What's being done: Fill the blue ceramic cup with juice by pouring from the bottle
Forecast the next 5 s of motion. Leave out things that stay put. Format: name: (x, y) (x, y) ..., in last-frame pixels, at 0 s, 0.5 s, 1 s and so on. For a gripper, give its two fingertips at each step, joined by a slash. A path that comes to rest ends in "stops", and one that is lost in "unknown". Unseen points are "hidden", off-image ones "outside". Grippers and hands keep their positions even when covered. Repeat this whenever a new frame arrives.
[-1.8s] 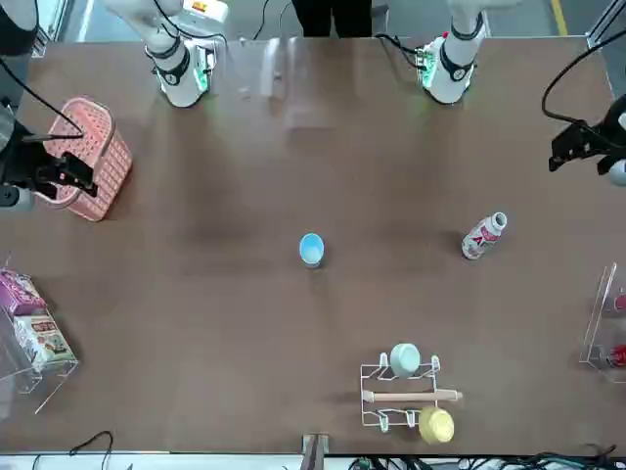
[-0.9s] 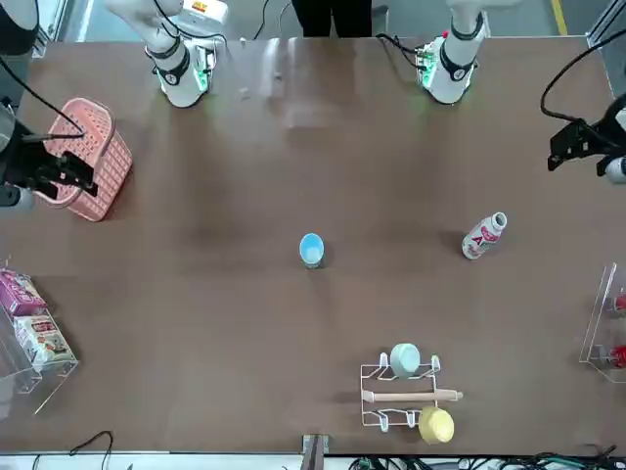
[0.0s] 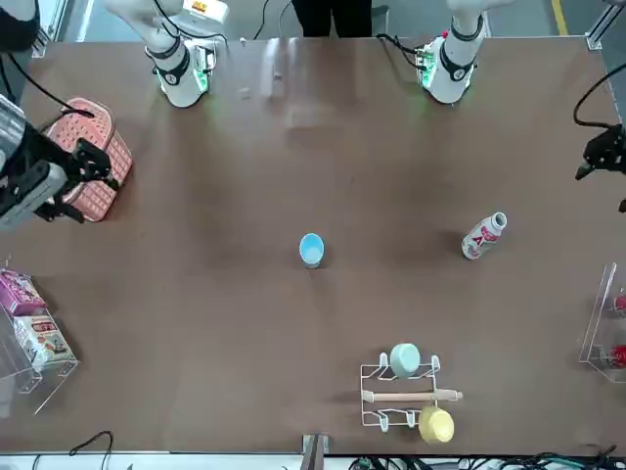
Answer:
left gripper: (119, 189)/(83, 221) (153, 226)/(130, 271) (204, 246)/(193, 291) (256, 253)/(248, 293) (277, 250)/(269, 288) (287, 247)/(279, 284) (294, 245)/(287, 281) (299, 245)/(292, 280) (302, 243)/(296, 278) (305, 240)/(299, 276) (309, 238)/(303, 272)
right gripper: (577, 178)/(620, 211) (617, 179)/(624, 223) (604, 195)/(622, 243) (581, 192)/(587, 240) (555, 196)/(556, 238) (531, 206)/(533, 246) (511, 216)/(512, 254) (495, 222)/(495, 258) (483, 219)/(483, 257) (476, 218)/(476, 254) (475, 225)/(474, 257)

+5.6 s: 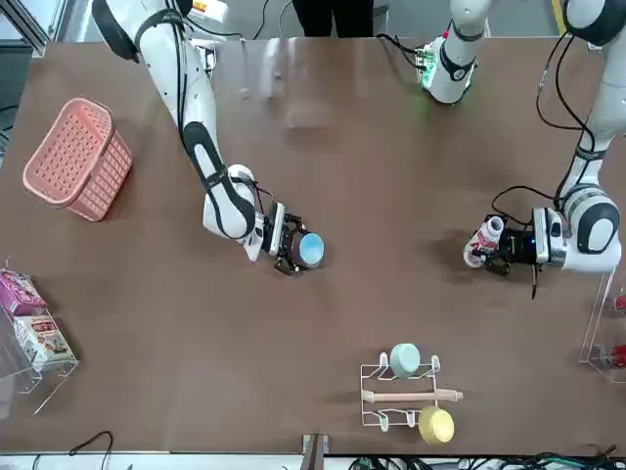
white juice bottle with pink label: (482, 244) (460, 255) (439, 266) (416, 273) (392, 275) (378, 265) (372, 263) (361, 258) (357, 256) stops
right gripper: (475, 234)/(473, 261) (454, 245)/(452, 273) (432, 256)/(431, 285) (409, 263)/(409, 292) (384, 264)/(384, 294) (368, 256)/(371, 284) (362, 253)/(366, 281) (351, 247)/(355, 275) (348, 245)/(351, 273) stops

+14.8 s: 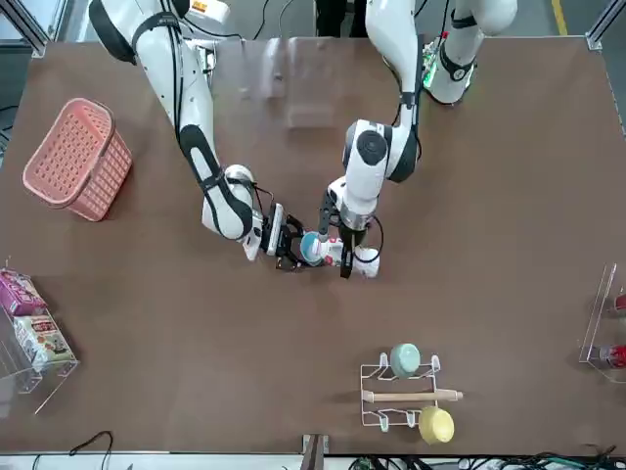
white juice bottle with pink label: (346, 256) (347, 256) (356, 258) (376, 265) (405, 261) (444, 248) (471, 231) (480, 235) (486, 244) (490, 250) (490, 250)
left gripper: (316, 238)/(311, 266) (315, 238)/(310, 266) (315, 238)/(310, 266) (315, 238)/(310, 266) (315, 238)/(310, 266) (313, 236)/(308, 269) (312, 235)/(306, 270) (297, 240)/(289, 276) (279, 247)/(269, 283) (257, 257)/(245, 294) (221, 280)/(204, 319)
right gripper: (347, 243)/(343, 274) (347, 243)/(344, 273) (353, 244)/(352, 274) (371, 250)/(370, 280) (397, 247)/(397, 275) (436, 236)/(436, 265) (464, 225)/(463, 252) (473, 227)/(473, 254) (479, 233)/(480, 261) (483, 238)/(485, 265) (482, 237)/(484, 265)

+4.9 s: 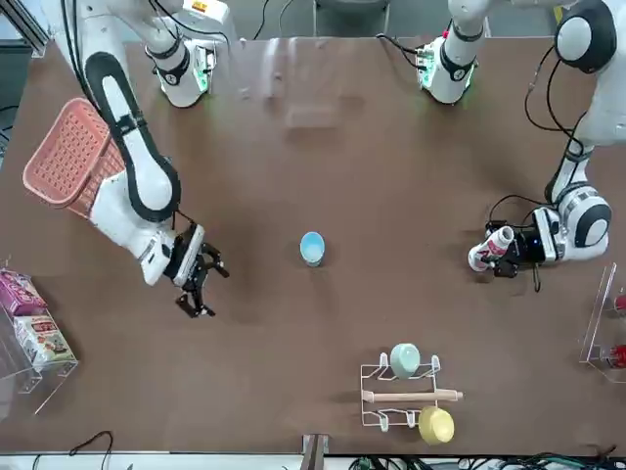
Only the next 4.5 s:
left gripper: (228, 275)/(213, 314) (195, 298)/(169, 337) (156, 311)/(117, 330) (140, 303)/(106, 306) (111, 266)/(106, 258) (73, 205)/(71, 210) (72, 207)/(70, 214) (77, 202)/(75, 210) (77, 199)/(75, 207) (84, 201)/(81, 209)
right gripper: (482, 237)/(484, 264) (482, 236)/(484, 266) (478, 233)/(484, 271) (485, 234)/(491, 271) (497, 231)/(503, 268) (518, 235)/(524, 274) (532, 236)/(536, 278) (523, 244)/(531, 292) (502, 231)/(523, 282) (498, 223)/(534, 258)

